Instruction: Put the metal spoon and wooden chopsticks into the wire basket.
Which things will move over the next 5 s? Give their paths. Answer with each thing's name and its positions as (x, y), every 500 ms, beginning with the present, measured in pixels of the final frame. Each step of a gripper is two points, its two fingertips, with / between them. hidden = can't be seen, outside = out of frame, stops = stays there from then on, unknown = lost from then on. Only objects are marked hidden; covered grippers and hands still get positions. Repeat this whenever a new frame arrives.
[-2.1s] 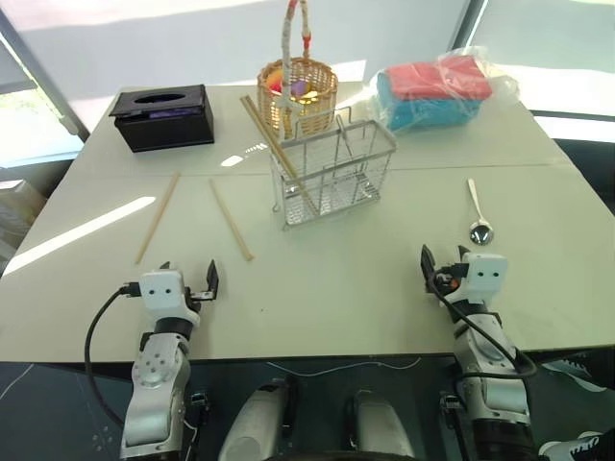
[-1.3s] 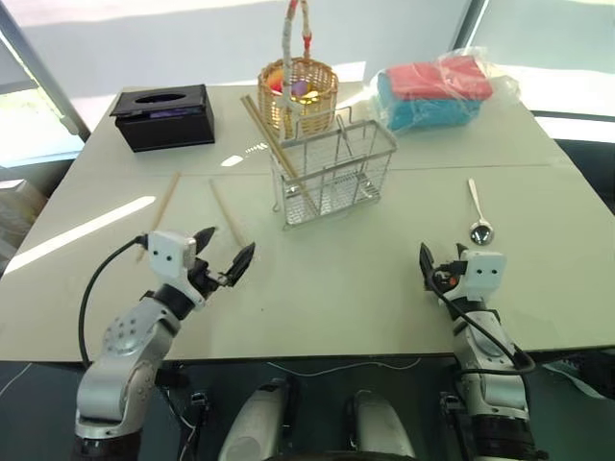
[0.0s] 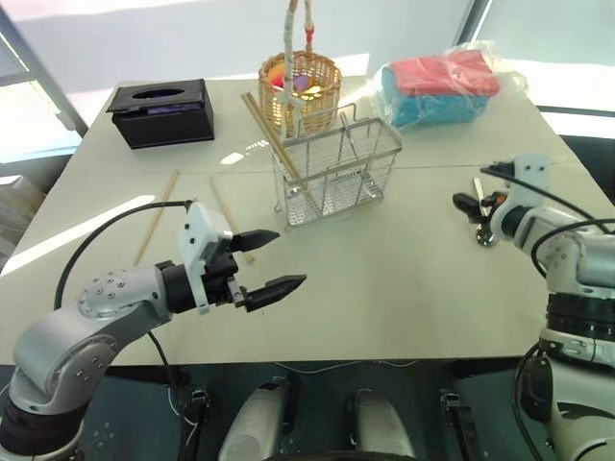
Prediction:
metal spoon: (479, 217) (479, 217) (479, 217) (479, 217) (473, 215) (443, 183) (410, 75) (354, 83) (347, 87) (357, 97) (350, 119)
wooden chopstick: (158, 218) (155, 218) (155, 218) (155, 218) (155, 218) (151, 220) (151, 220) (144, 222) stops
left gripper: (280, 234)/(307, 276) (276, 230)/(307, 271) (273, 227)/(304, 270) (270, 224)/(301, 267) (270, 222)/(301, 265) (273, 222)/(303, 265) (268, 207)/(300, 247) (239, 207)/(275, 239) (225, 203)/(265, 231) (219, 200)/(262, 225) (194, 198)/(240, 218)
right gripper: (454, 198)/(488, 195) (467, 202)/(503, 199) (454, 205)/(490, 201) (450, 203)/(488, 200) (467, 206)/(474, 205) (437, 177)/(444, 175) (406, 60)/(414, 60) (350, 72)/(358, 73) (343, 75)/(351, 75) (354, 81)/(364, 79) (352, 100)/(373, 87)

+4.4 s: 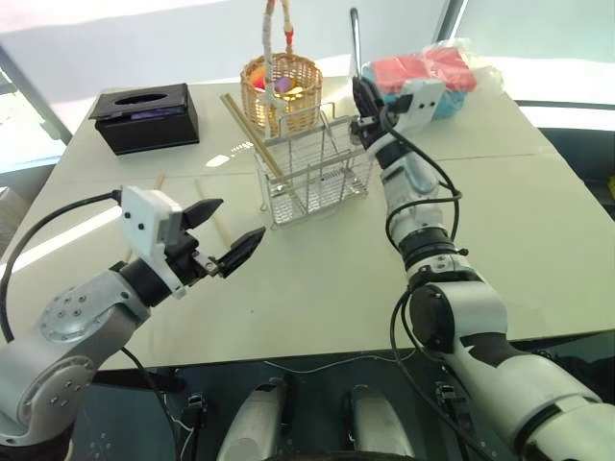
metal spoon: (358, 92) (351, 115) (344, 137) (349, 143) (351, 142) (352, 141) (350, 141) (353, 142) stops
wooden chopstick: (219, 220) (220, 220) (221, 220) (228, 217) (229, 215) (229, 215) (229, 215) (221, 219) (197, 168) (231, 80) (285, 71)
wooden chopstick: (144, 222) (145, 221) (147, 221) (154, 216) (154, 214) (154, 213) (154, 213) (157, 212) hidden hidden (160, 211)
left gripper: (224, 200)/(266, 227) (199, 199)/(244, 219) (174, 197)/(222, 212) (160, 208)/(209, 212) (180, 206)/(222, 206) (193, 200)/(232, 197) (200, 208)/(238, 203) (207, 214)/(227, 212) (192, 166)/(200, 165) (228, 49)/(236, 49) (285, 53)/(292, 54)
right gripper: (355, 77)/(362, 78) (353, 96)/(371, 86) (351, 115)/(381, 94) (362, 186)/(382, 152) (360, 227)/(371, 187) (349, 231)/(361, 190) (341, 221)/(355, 182) (341, 218)/(356, 180) (345, 214)/(361, 176) (365, 189)/(387, 156) (370, 174)/(398, 146)

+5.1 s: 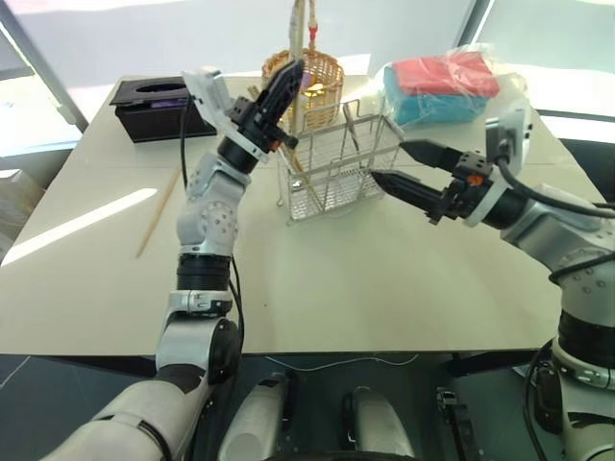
metal spoon: (357, 142) (357, 142) (357, 142) (350, 141) (350, 141) (352, 142) (350, 143) (342, 144) (344, 143) (347, 143) (351, 142)
wooden chopstick: (296, 73) (304, 109) (312, 144) (308, 147) (308, 147) (310, 147) (309, 148) (300, 150) (302, 149) (305, 148) (309, 147)
wooden chopstick: (160, 211) (160, 211) (160, 211) (154, 213) (154, 213) (154, 213) (152, 214) (154, 198) (194, 96) (253, 63) (287, 76)
left gripper: (296, 60)/(304, 61) (300, 66)/(323, 72) (304, 72)/(342, 84) (146, 67)/(194, 63) (111, 179)/(156, 179) (114, 200)/(155, 200) (124, 212)/(156, 211) (151, 191)/(158, 192) (192, 73)/(199, 75) (253, 41)/(259, 43) (286, 70)/(293, 73)
right gripper: (370, 172)/(399, 144) (371, 168)/(400, 141) (372, 164)/(402, 137) (345, 185)/(367, 152) (310, 247)/(326, 203) (313, 241)/(331, 197) (319, 231)/(340, 188) (333, 216)/(357, 175) (351, 204)/(377, 164) (356, 196)/(383, 157) (357, 197)/(386, 160)

